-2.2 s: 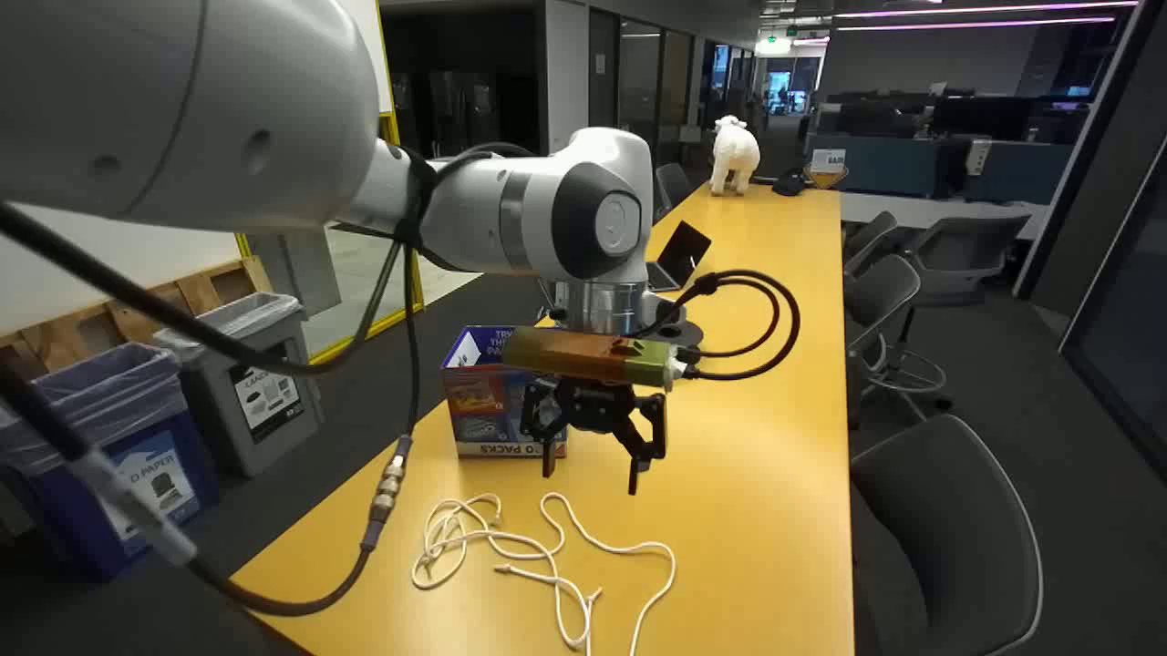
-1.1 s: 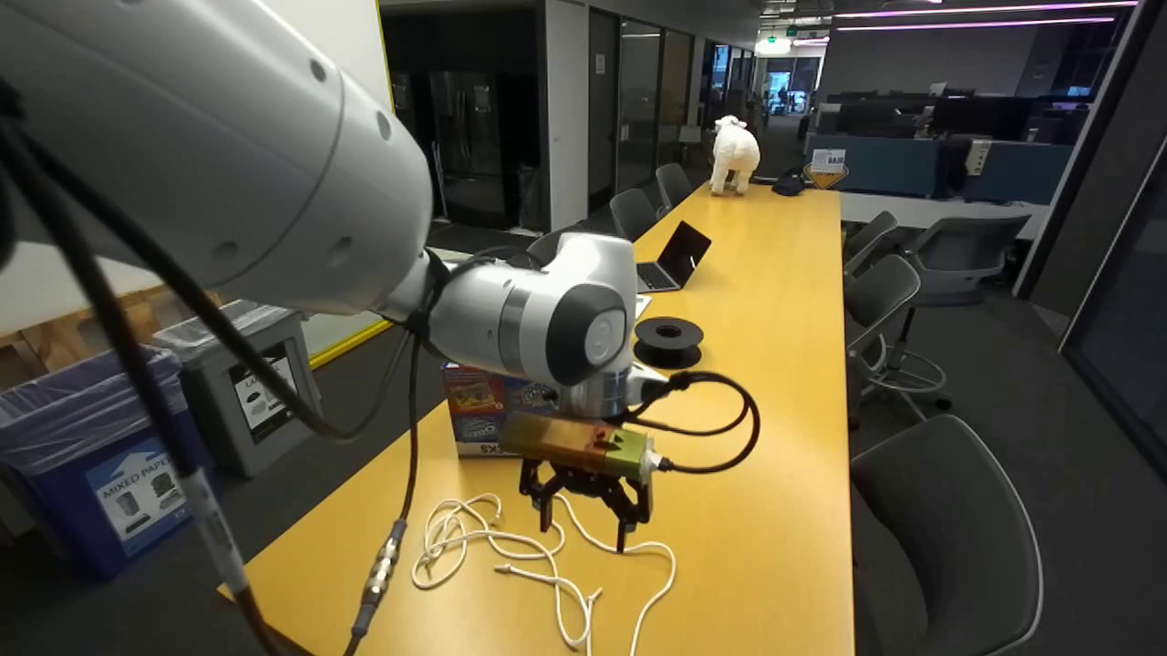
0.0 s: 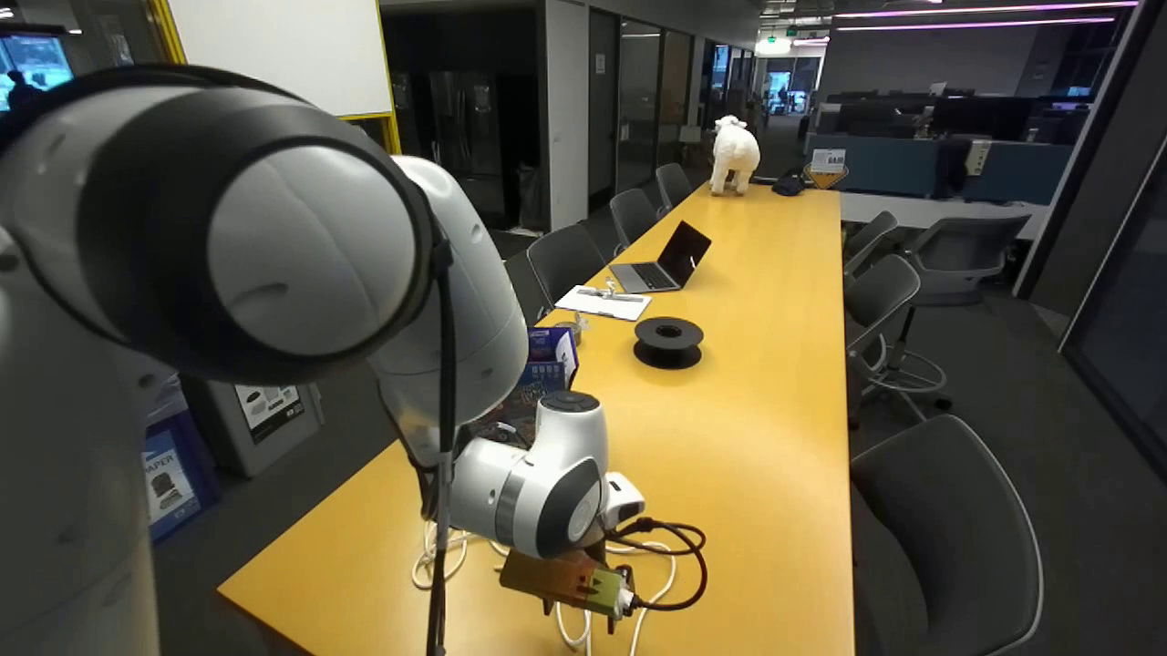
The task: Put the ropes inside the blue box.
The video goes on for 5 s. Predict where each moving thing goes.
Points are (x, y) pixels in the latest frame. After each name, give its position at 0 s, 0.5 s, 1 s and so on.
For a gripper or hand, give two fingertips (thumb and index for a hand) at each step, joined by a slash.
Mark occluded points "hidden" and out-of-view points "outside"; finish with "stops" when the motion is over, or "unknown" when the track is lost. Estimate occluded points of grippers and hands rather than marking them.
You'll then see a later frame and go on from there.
gripper: (610, 625)/(551, 610) (623, 631)/(566, 616) (635, 633)/(579, 619) (653, 635)/(597, 621) (646, 637)/(589, 623) (647, 641)/(591, 624) (652, 643)/(595, 623) (651, 642)/(595, 622) (641, 637)/(605, 624) (626, 630)/(620, 628) (621, 614)/(615, 612)

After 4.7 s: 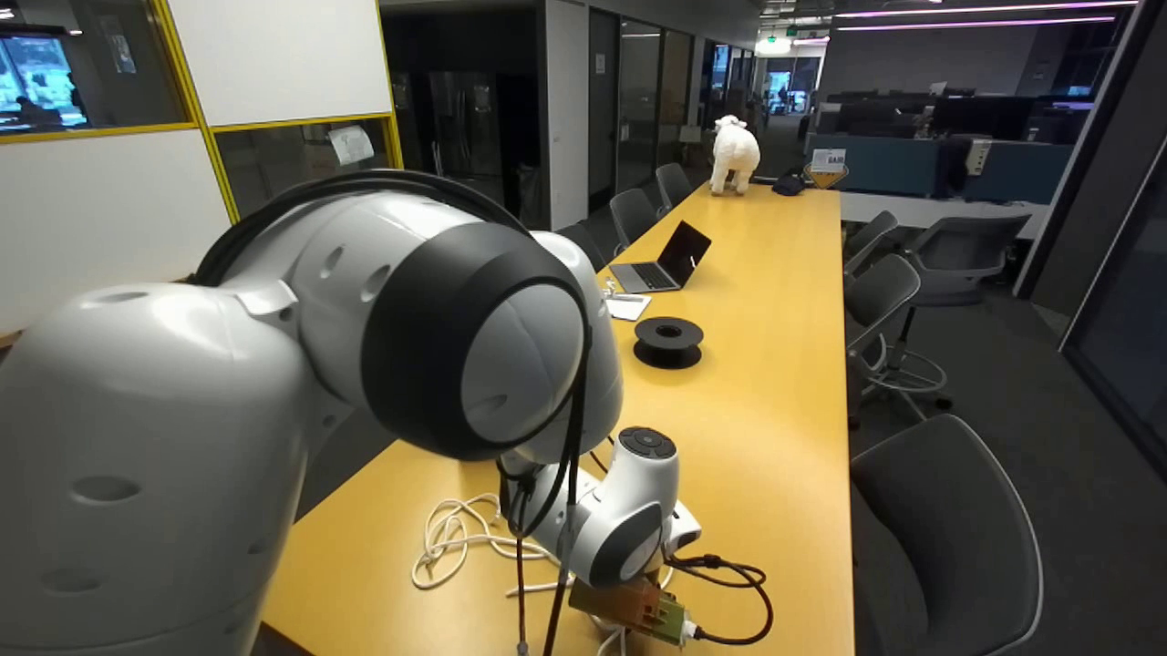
tangled white ropes: (543, 567) (536, 561) (509, 532) (503, 500) (507, 466) (517, 428) (518, 388) (518, 383) (523, 414) (524, 425) (525, 436)
gripper: (626, 630)/(620, 628) (613, 587)/(607, 585) (581, 506)/(575, 504) (533, 424)/(527, 423) (542, 343)/(537, 342) (545, 288)/(540, 286) (521, 244)/(517, 241) (519, 241)/(516, 238) (519, 309)/(516, 306) (515, 339)/(512, 336) (521, 347)/(503, 332)

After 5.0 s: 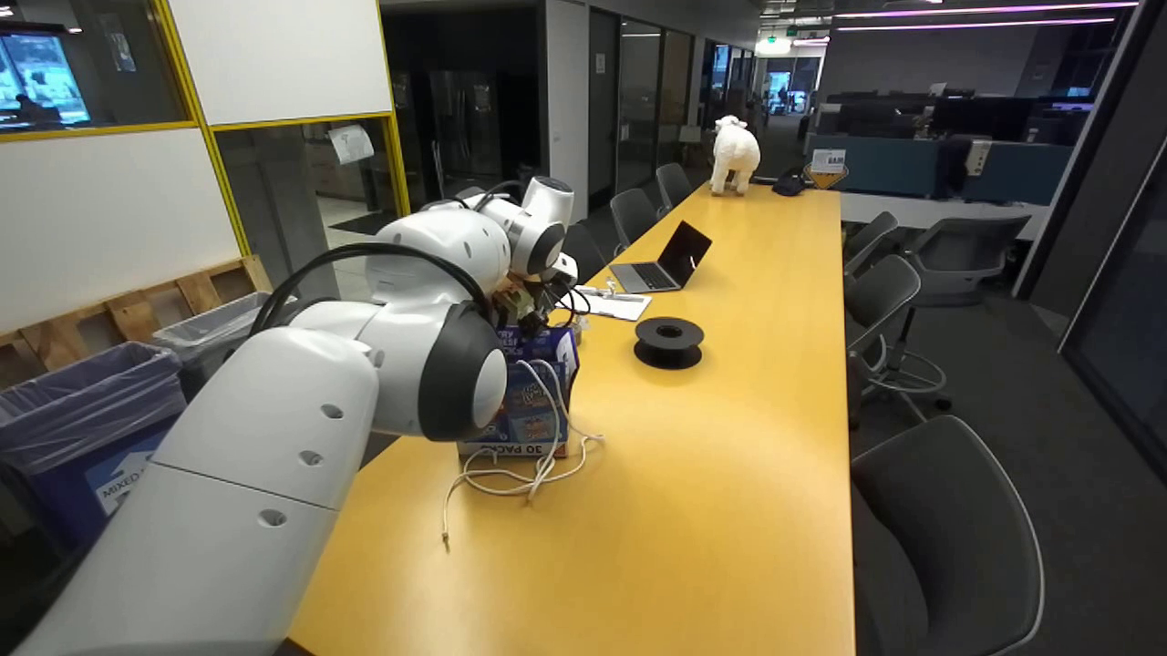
gripper: (521, 347)/(503, 332) (537, 338)/(507, 316) (563, 332)/(525, 313) (565, 375)/(519, 358) (533, 434)/(488, 422) (536, 457)/(491, 449) (541, 474)/(498, 464) (541, 489)/(503, 474) (545, 488)/(512, 471) stops

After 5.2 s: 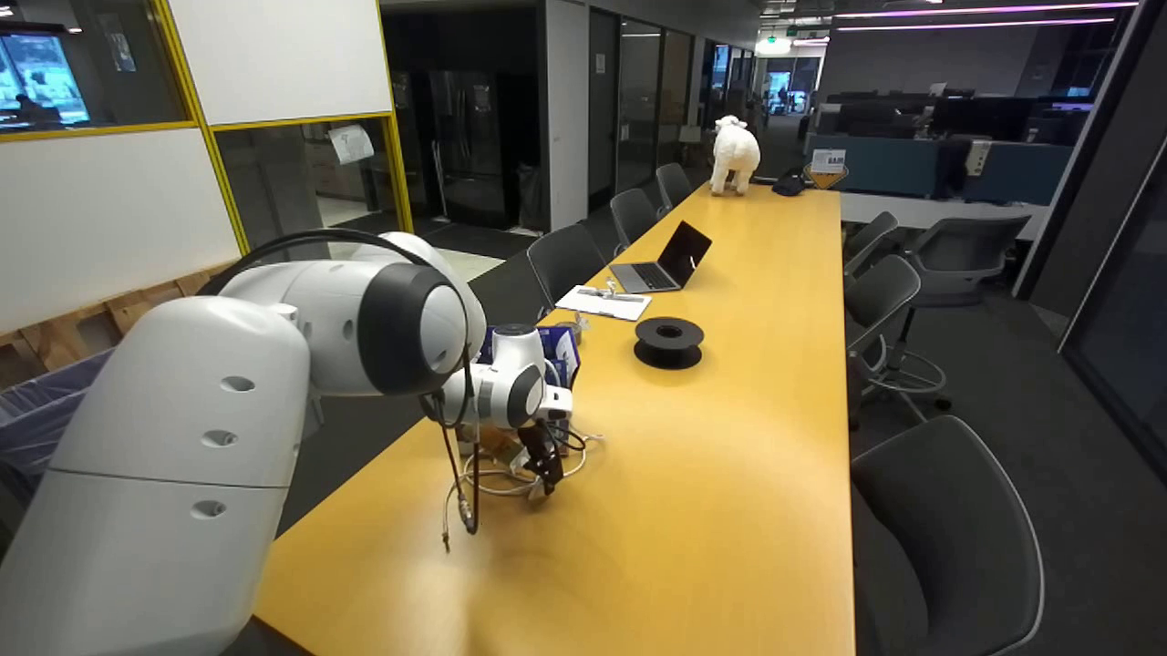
tangled white ropes: (525, 436) (525, 436) (525, 436) (524, 437) (520, 440) (517, 440) (519, 431) (532, 400) (544, 357) (549, 322) (549, 316)
gripper: (549, 491)/(519, 471) (551, 492)/(522, 471) (551, 494)/(523, 473) (549, 494)/(526, 477) (539, 484)/(531, 478) (525, 485)/(522, 484) (519, 451)/(517, 449) (512, 366)/(510, 364) (521, 280)/(519, 278) (542, 227)/(541, 224) (547, 230)/(546, 227)

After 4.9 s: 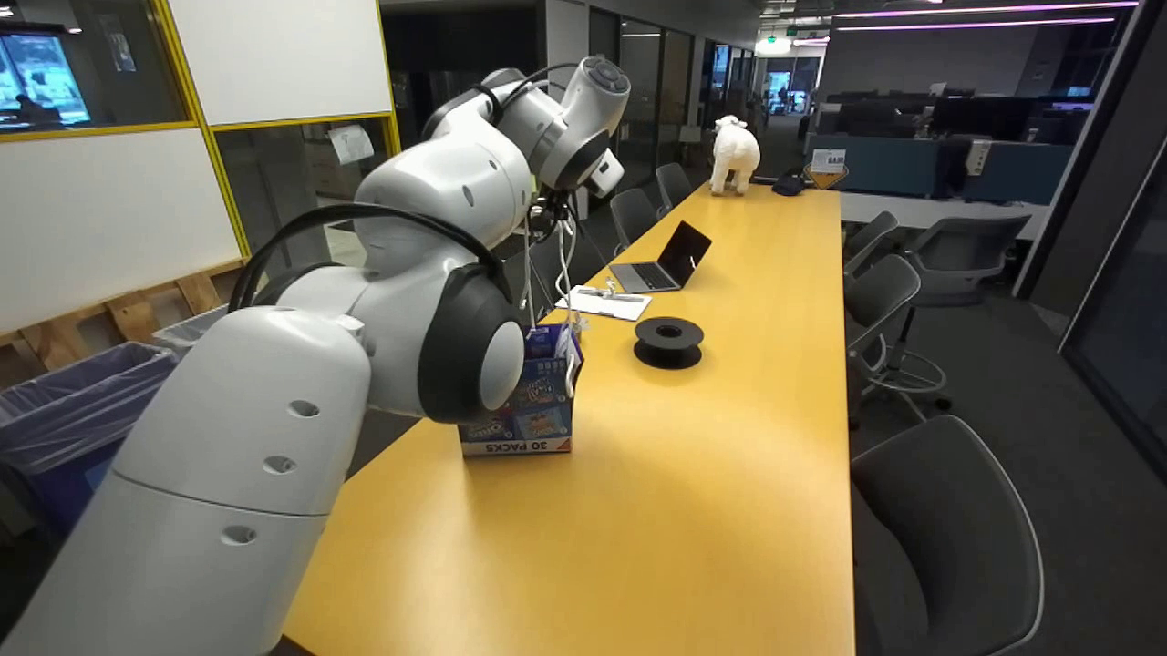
tangled white ropes: (549, 310) (549, 334) (548, 336) (548, 324) (549, 318) (548, 319) (546, 328) (544, 342) (540, 357) (536, 370) (532, 377)
gripper: (548, 218)/(547, 216) (547, 272)/(546, 270) (535, 289)/(534, 286) (543, 258)/(542, 256) (546, 249)/(544, 247) (533, 246)/(531, 244) (530, 252)/(528, 250) (518, 280)/(516, 278) (508, 308)/(506, 306) (499, 339)/(496, 336) (516, 352)/(498, 333)

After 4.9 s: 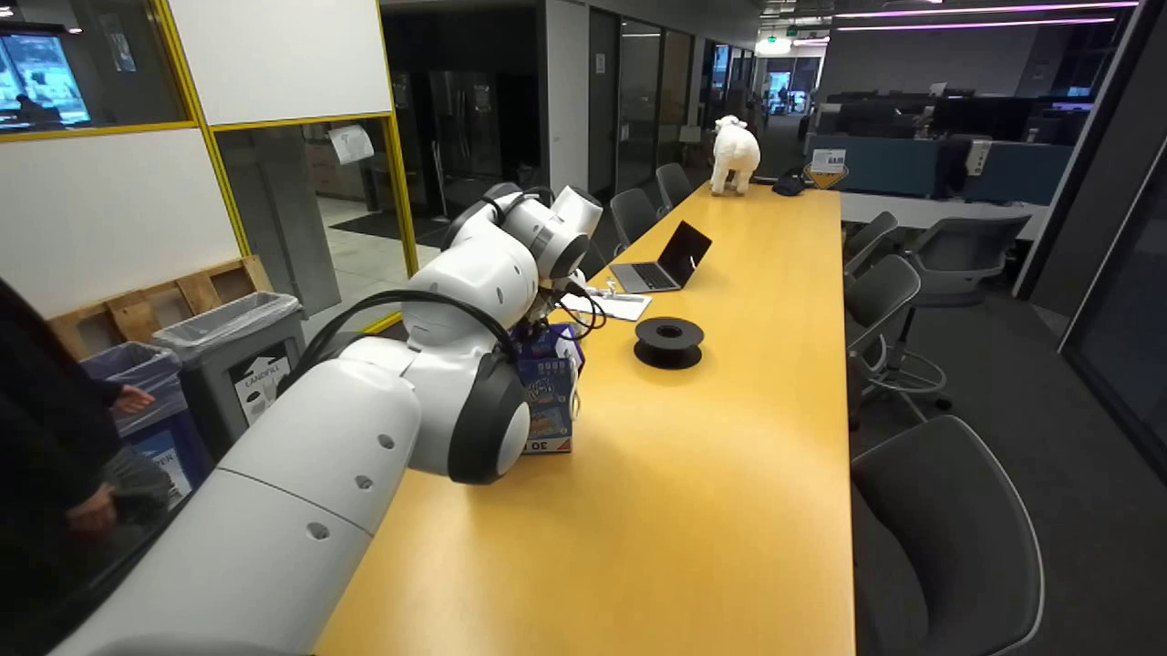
human hand on the left: (117, 492)/(113, 521) (248, 395)/(238, 415) outside outside outside outside outside outside outside outside outside
gripper: (512, 352)/(496, 334) (550, 334)/(518, 311) (584, 329)/(545, 314) (602, 360)/(560, 348) (608, 394)/(564, 382) (606, 420)/(563, 406) (597, 427)/(558, 405) (596, 415)/(561, 388) (581, 406)/(550, 375) (571, 403)/(542, 370) (562, 388)/(534, 354)

